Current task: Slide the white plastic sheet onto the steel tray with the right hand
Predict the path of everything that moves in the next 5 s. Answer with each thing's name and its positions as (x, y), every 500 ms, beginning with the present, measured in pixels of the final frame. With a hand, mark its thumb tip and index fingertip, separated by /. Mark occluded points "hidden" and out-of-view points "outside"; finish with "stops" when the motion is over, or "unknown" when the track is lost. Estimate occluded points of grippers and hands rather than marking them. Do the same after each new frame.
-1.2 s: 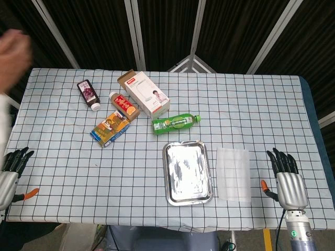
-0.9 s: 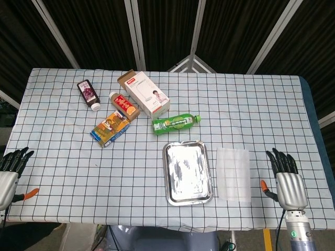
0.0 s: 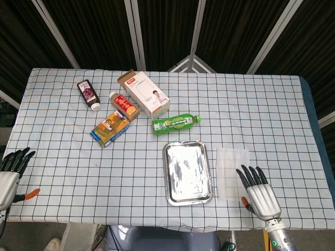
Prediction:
white plastic sheet: (233, 175) (233, 175) (233, 175) (233, 175) (233, 174) (233, 174) (233, 174) (233, 173) (232, 171) (232, 167) (226, 168)
right robot hand: (243, 197)/(237, 169) (247, 200)/(242, 173) (250, 204)/(246, 176) (248, 204)/(244, 177) (247, 202)/(243, 176) (248, 201)/(243, 174) (249, 201)/(245, 175) (247, 200)/(244, 173) (243, 196)/(242, 177) (239, 192)/(242, 192) (236, 188)/(240, 189)

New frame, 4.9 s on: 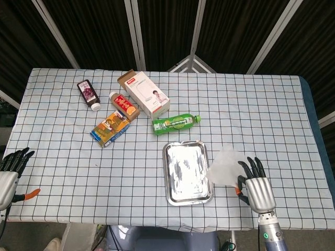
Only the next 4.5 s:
white plastic sheet: (227, 167) (211, 174) (193, 182) (197, 178) (195, 178) (187, 175) (190, 174) stops
right robot hand: (237, 188)/(240, 189) (223, 192)/(227, 193) (208, 199)/(211, 199) (212, 202)/(215, 202) (207, 202)/(211, 202) (202, 198)/(204, 198) (206, 197)/(209, 196) (206, 198)/(208, 197) (209, 197)/(205, 189) (212, 196)/(197, 174)

